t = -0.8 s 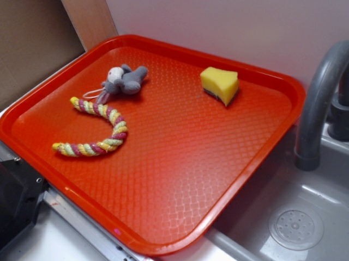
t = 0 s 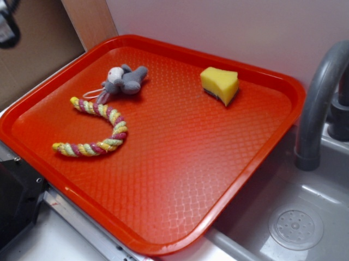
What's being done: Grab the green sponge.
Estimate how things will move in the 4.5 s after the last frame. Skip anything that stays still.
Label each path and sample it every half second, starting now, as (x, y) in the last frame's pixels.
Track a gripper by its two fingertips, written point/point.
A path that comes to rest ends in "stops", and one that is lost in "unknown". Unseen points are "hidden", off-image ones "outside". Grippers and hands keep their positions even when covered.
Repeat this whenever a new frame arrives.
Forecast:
yellow sponge with green scouring pad: (220, 85) (220, 85) (221, 86) (221, 87) (222, 88) (222, 89) (222, 89) (222, 90) (206, 89) (177, 78)
robot's right gripper: (10, 8)/(20, 31) (101, 39)/(88, 69) (170, 43)/(153, 70) (213, 54)/(195, 79) (224, 78)/(204, 101) (232, 83)/(212, 105) (240, 87)/(217, 110) (242, 92)/(223, 109) (230, 91)/(214, 109) (166, 61)/(160, 82)

